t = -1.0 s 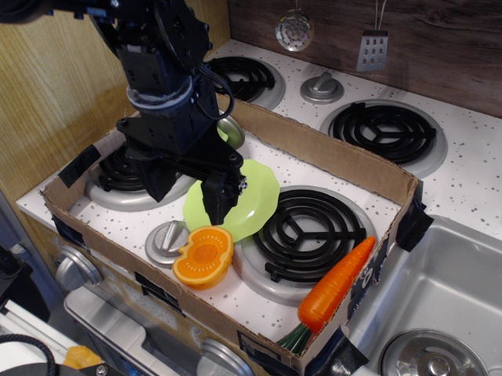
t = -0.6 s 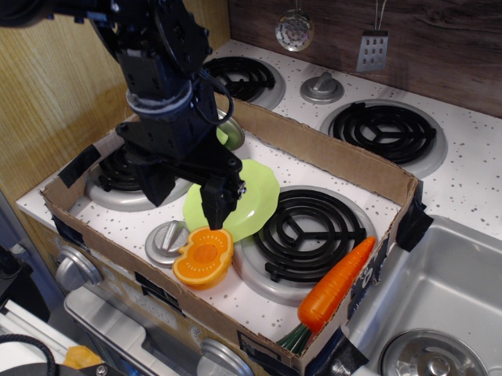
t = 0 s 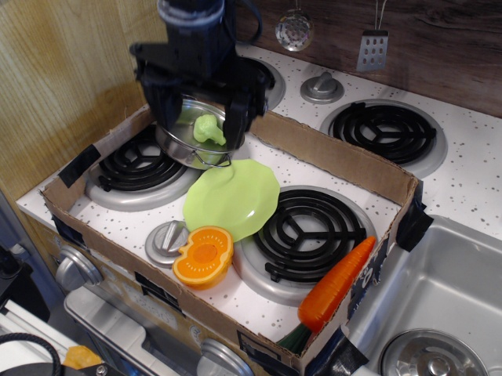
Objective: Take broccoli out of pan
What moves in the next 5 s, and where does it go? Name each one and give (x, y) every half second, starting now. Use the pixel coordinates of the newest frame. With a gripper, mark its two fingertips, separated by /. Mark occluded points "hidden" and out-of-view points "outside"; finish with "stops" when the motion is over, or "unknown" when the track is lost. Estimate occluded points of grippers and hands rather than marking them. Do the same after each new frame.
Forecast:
green toy broccoli: (209, 129) (209, 129) (209, 129) (209, 129) (209, 129) (210, 130) (211, 131) (208, 129) (193, 104) (211, 92) (265, 126)
black robot gripper: (168, 130)/(234, 149) (184, 102)/(239, 120) (192, 111)/(239, 129) (187, 126)/(233, 144) (190, 128)/(235, 146) (183, 126)/(228, 143) (181, 135)/(225, 146) (190, 133)/(220, 145) (174, 107)/(205, 120) (190, 95)/(224, 109) (242, 129)/(279, 140)

